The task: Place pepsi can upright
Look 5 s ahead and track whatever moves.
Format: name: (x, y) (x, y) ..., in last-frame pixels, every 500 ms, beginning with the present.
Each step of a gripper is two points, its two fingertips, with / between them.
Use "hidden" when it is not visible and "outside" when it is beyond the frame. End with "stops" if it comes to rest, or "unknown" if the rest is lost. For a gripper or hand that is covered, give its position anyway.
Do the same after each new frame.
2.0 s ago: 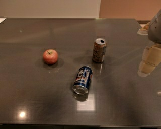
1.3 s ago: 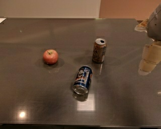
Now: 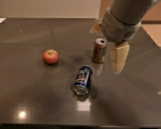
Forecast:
blue pepsi can: (83, 80) (83, 80) (83, 80) (83, 80) (83, 80) (83, 80) (83, 80) (82, 79) (83, 78) (80, 74) (78, 70)
robot gripper with beige fingers: (90, 31)/(116, 73) (81, 42)/(111, 77) (74, 52)/(108, 81) (69, 60)/(105, 83) (63, 67)/(103, 85) (62, 71)/(100, 85) (65, 74)/(98, 84) (71, 77)/(92, 83) (73, 77)/(91, 83) (70, 73)/(89, 78) (67, 69)/(87, 74)

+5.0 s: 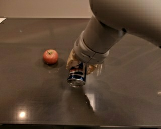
blue pepsi can: (78, 70) (77, 70) (77, 67) (77, 65) (76, 63) (76, 63) (76, 63) (77, 63) (78, 64) (77, 64) (77, 66)
robot gripper with beige fingers: (67, 69)/(87, 74) (66, 68)/(86, 74) (66, 67)/(85, 71) (66, 66)/(84, 67) (66, 64)/(82, 63) (66, 64)/(81, 61) (67, 65)/(80, 60) (68, 65)/(81, 59) (70, 66)/(81, 59) (69, 67)/(80, 60) (70, 69)/(80, 60)

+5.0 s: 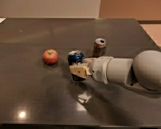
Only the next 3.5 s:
blue pepsi can: (77, 66) (78, 68) (79, 70) (80, 71) (79, 72) (79, 73) (78, 74) (77, 75)
robot gripper with beige fingers: (70, 69)/(80, 60) (71, 71)/(81, 62) (73, 73)/(82, 64) (73, 75)/(82, 66) (73, 76)/(82, 66) (72, 78)/(81, 67) (71, 80)/(81, 67) (70, 81)/(80, 68)

